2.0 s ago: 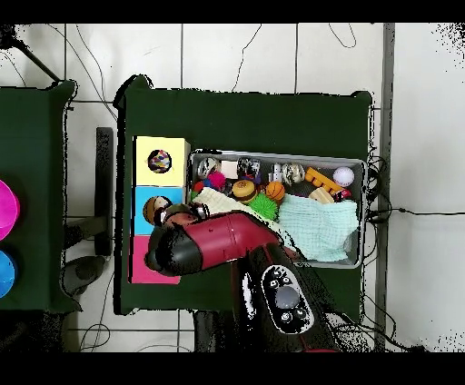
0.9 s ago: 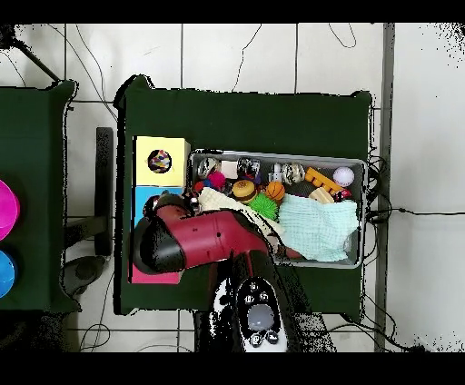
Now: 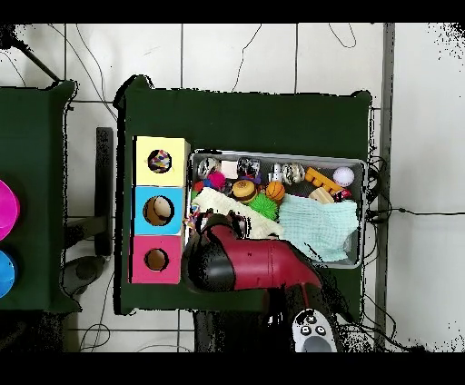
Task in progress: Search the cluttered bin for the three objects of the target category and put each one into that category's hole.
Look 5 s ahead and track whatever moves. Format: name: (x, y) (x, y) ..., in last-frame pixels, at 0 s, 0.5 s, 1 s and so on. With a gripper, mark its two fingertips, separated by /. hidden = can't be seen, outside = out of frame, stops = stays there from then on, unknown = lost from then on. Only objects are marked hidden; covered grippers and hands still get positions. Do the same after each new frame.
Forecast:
gripper: (218, 210)/(234, 211) (218, 217)/(234, 217) (223, 224)/(237, 224) (220, 226)/(234, 226) (215, 226)/(229, 226) (214, 228)/(228, 228) (214, 229)/(228, 229) (211, 232)/(225, 232) (206, 235)/(219, 234) (214, 234)/(214, 234) (217, 234)/(217, 234)

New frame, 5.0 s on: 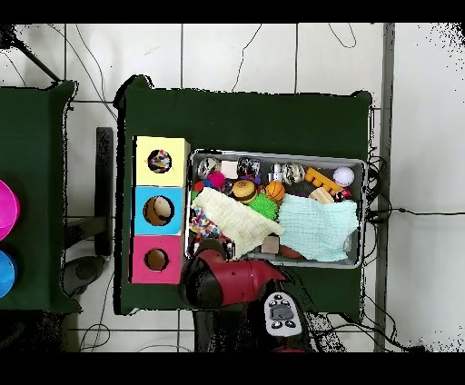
polka-dot fabric bow: (208, 232) (210, 234) (211, 235) (211, 235) (211, 234) (211, 234) (211, 234) (212, 235) (214, 236) stops
gripper: (217, 234)/(217, 234) (221, 239)/(221, 239) (223, 238)/(223, 238) (217, 231)/(217, 231) (208, 226)/(223, 227) (206, 230)/(221, 231) (203, 235)/(217, 236) (199, 239)/(214, 239) (199, 244)/(213, 244) (203, 247)/(218, 247) (207, 243)/(221, 244)

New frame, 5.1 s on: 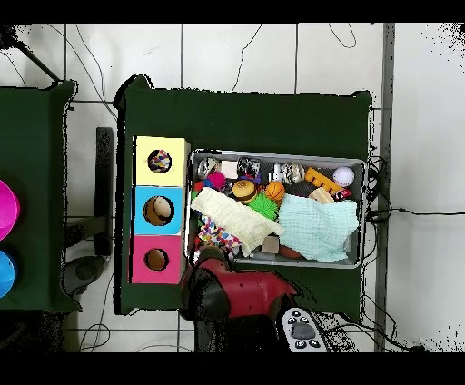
polka-dot fabric bow: (217, 236) (217, 237) (217, 237) (215, 237) (215, 236) (216, 234) (219, 228) (222, 221) (224, 218) (218, 219) (209, 218)
gripper: (207, 242)/(222, 242) (207, 241)/(221, 241) (206, 245)/(220, 245) (204, 243)/(218, 243) (205, 239)/(217, 239) (213, 237)/(213, 237) (216, 231)/(216, 231) (223, 222)/(223, 222) (220, 221)/(220, 221) (216, 224)/(216, 224) (206, 223)/(206, 223)

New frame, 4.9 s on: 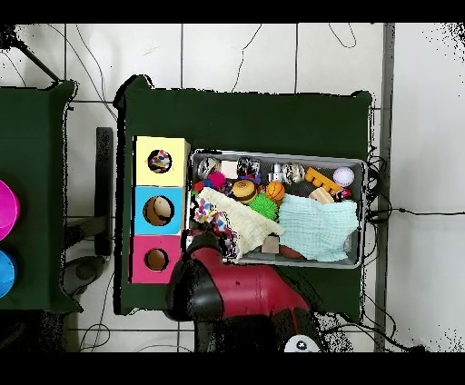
polka-dot fabric bow: (212, 219) (198, 213) (187, 205) (186, 187) (161, 171) (148, 158) (151, 144) (153, 142) (153, 142) (156, 141) (167, 137)
gripper: (211, 223)/(211, 223) (193, 221)/(193, 221) (186, 211)/(186, 211) (186, 194)/(186, 194) (163, 180)/(163, 180) (146, 166)/(146, 166) (151, 150)/(151, 150) (153, 149)/(153, 149) (152, 149)/(152, 149) (154, 148)/(154, 148) (167, 144)/(167, 144)

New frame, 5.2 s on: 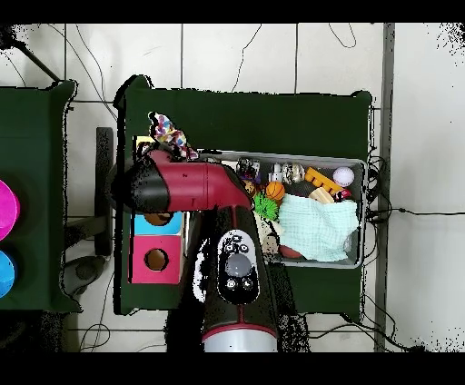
polka-dot fabric bow: (171, 136) (174, 136) (173, 139) (169, 143) (162, 147) (182, 124) (192, 127) stops
gripper: (171, 143)/(171, 143) (173, 143)/(173, 143) (172, 146)/(172, 146) (170, 149)/(170, 149) (162, 154)/(162, 154) (151, 156)/(167, 156) (151, 156)/(167, 156) (153, 156)/(169, 157) (166, 148)/(181, 150) (170, 136)/(185, 138) (170, 135)/(185, 137)

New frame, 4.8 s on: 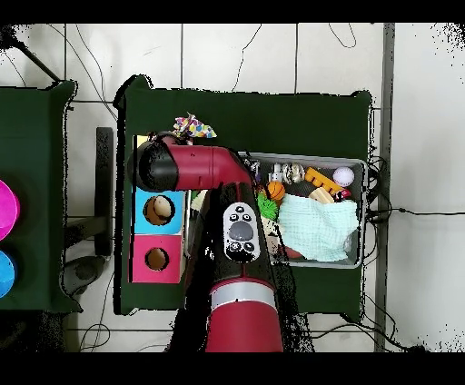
gripper: (170, 135)/(185, 137) (170, 135)/(185, 136) (172, 135)/(187, 137) (172, 136)/(188, 138) (182, 124)/(199, 127) (195, 111)/(212, 114) (201, 114)/(218, 117) (201, 121)/(216, 124) (195, 123)/(210, 126) (191, 119)/(206, 122) (196, 120)/(210, 124)

